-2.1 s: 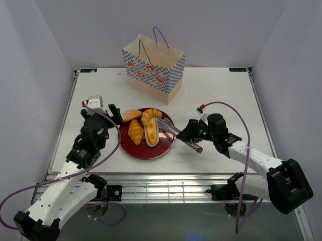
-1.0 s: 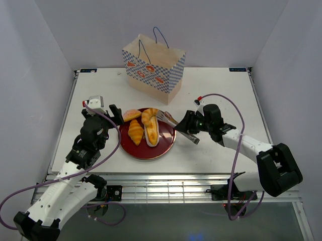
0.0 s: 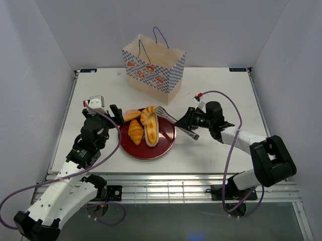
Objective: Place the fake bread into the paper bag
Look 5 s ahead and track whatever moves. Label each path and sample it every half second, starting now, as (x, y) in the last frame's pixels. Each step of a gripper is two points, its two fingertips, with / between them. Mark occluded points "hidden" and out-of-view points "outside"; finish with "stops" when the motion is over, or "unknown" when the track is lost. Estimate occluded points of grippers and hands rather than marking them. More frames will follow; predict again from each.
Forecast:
metal tongs: (176, 123) (185, 107) (194, 80) (181, 63) (175, 58) (177, 61) (185, 99) (185, 126) (169, 129) hidden (143, 127)
curved croissant: (148, 113) (154, 91) (167, 58) (158, 46) (160, 62) hidden hidden hidden hidden hidden hidden
robot's left gripper: (103, 111)/(120, 109) (103, 111)/(120, 109) (103, 111)/(120, 109) (102, 111)/(120, 109) (102, 111)/(120, 109) (102, 111)/(120, 109) (102, 111)/(119, 109) (101, 111)/(118, 109) (93, 111)/(111, 107) (85, 112)/(103, 106) (84, 112)/(102, 106)
robot's right gripper: (175, 124)/(176, 124) (182, 111)/(183, 110) (193, 86)/(195, 85) (180, 65)/(182, 65) (173, 61)/(179, 61) (174, 64)/(181, 63) (184, 101)/(190, 99) (185, 131)/(190, 128) (167, 137)/(172, 130) (152, 136)/(158, 127) (143, 129)/(146, 119)

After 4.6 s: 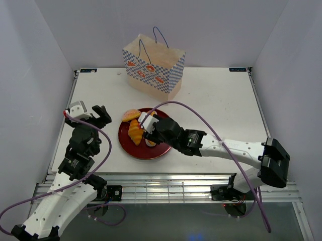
metal tongs: hidden (143, 127) (141, 126) (140, 123) (142, 121) hidden hidden (159, 115) (177, 92) (179, 67) (168, 56)
round sugared bun: (131, 115) (131, 115) (131, 115) (131, 115) (132, 113) hidden hidden (139, 103) (159, 70) (166, 48) (153, 49)
robot's right gripper: (150, 132)/(155, 123) (142, 130)/(144, 119) (142, 131)/(142, 120) (140, 125)/(140, 114) (143, 124)/(145, 113) (145, 124)/(147, 117) (146, 122)/(147, 116) (155, 121)/(158, 115) (176, 96)/(182, 91) (177, 66)/(183, 63) (164, 62)/(173, 57)

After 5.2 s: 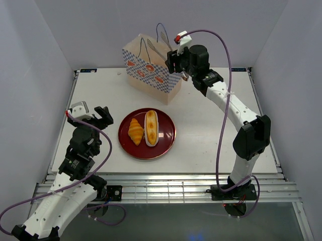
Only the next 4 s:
metal tongs: (170, 57) (181, 78) (195, 102) (204, 126) (200, 130) (197, 134) stops
robot's right gripper: (165, 62)/(175, 57) (173, 72)/(182, 66) (193, 108)/(203, 103) (199, 127)/(208, 125) (196, 135)/(205, 134) (192, 136)/(202, 134) (191, 136)/(203, 134) (191, 137)/(204, 135) (195, 103)/(211, 102)

